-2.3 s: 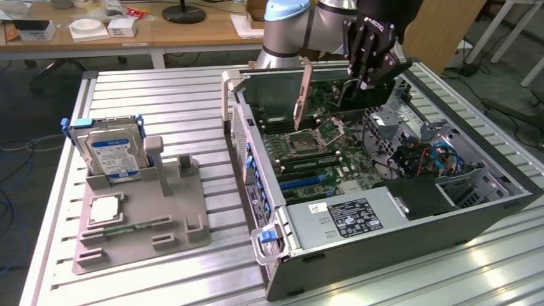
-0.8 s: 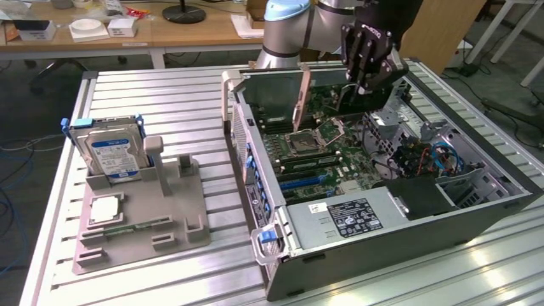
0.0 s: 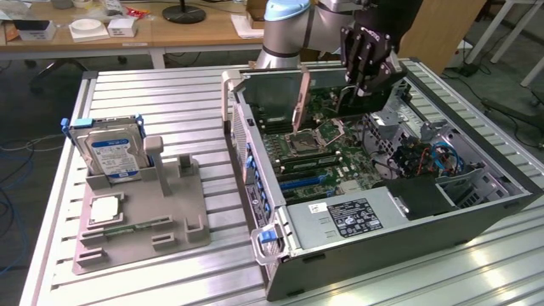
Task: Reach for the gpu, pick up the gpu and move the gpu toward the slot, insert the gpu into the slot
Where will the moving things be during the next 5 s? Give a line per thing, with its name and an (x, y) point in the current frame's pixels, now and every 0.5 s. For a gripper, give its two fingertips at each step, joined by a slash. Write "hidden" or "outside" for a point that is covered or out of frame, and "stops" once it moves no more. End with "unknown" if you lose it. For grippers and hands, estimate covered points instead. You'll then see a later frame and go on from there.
graphics card: (343, 101) (342, 102) (342, 103) (341, 104) (341, 105) (340, 106) (339, 108) (338, 109) (338, 111) (336, 113) (334, 115)
gripper: (349, 100)/(354, 106) (348, 101)/(353, 108) (348, 102)/(353, 109) (348, 103)/(353, 110) (348, 103)/(353, 110) (347, 104)/(352, 111) (346, 106)/(351, 113) (346, 107)/(351, 114) (345, 109)/(350, 115) (343, 112)/(348, 119) (342, 115)/(346, 121)

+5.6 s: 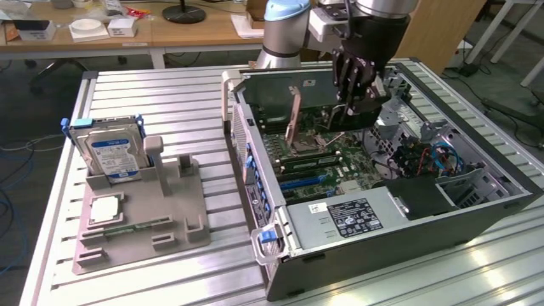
graphics card: (332, 118) (331, 120) (329, 122) (328, 124) (327, 125) (327, 127) (326, 129) (325, 130) (324, 132) stops
gripper: (340, 117)/(345, 124) (339, 119)/(343, 126) (338, 121)/(342, 127) (337, 123)/(341, 129) (336, 124)/(340, 131) (335, 126)/(339, 133) (334, 128)/(338, 134) (333, 129)/(337, 136) (332, 130)/(336, 137) stops

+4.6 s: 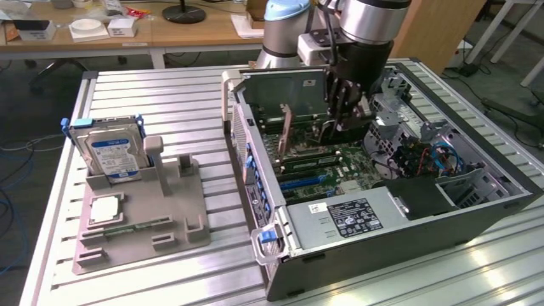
graphics card: (322, 133) (322, 135) (321, 136) (319, 138) (318, 140) (316, 142) (314, 144) (313, 145) (312, 147) stops
gripper: (331, 131)/(335, 138) (330, 133)/(334, 139) (329, 134)/(333, 140) (328, 136)/(331, 142) (326, 138)/(329, 144) (324, 140)/(328, 147) (323, 142)/(326, 149) (321, 144)/(324, 151) (320, 146)/(323, 152) stops

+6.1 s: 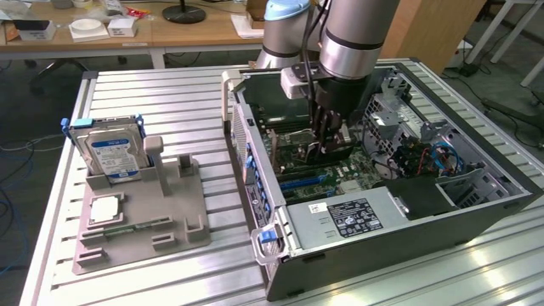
graphics card: (309, 153) (308, 154) (307, 156) (306, 157) (305, 159) (304, 161) (303, 162) (302, 163) (302, 164) stops
gripper: (317, 152)/(321, 158) (316, 154)/(320, 160) (316, 155)/(319, 162) (314, 156)/(317, 163) (314, 158)/(317, 164) (313, 159)/(316, 166) (312, 160)/(315, 167) (311, 162)/(315, 168) stops

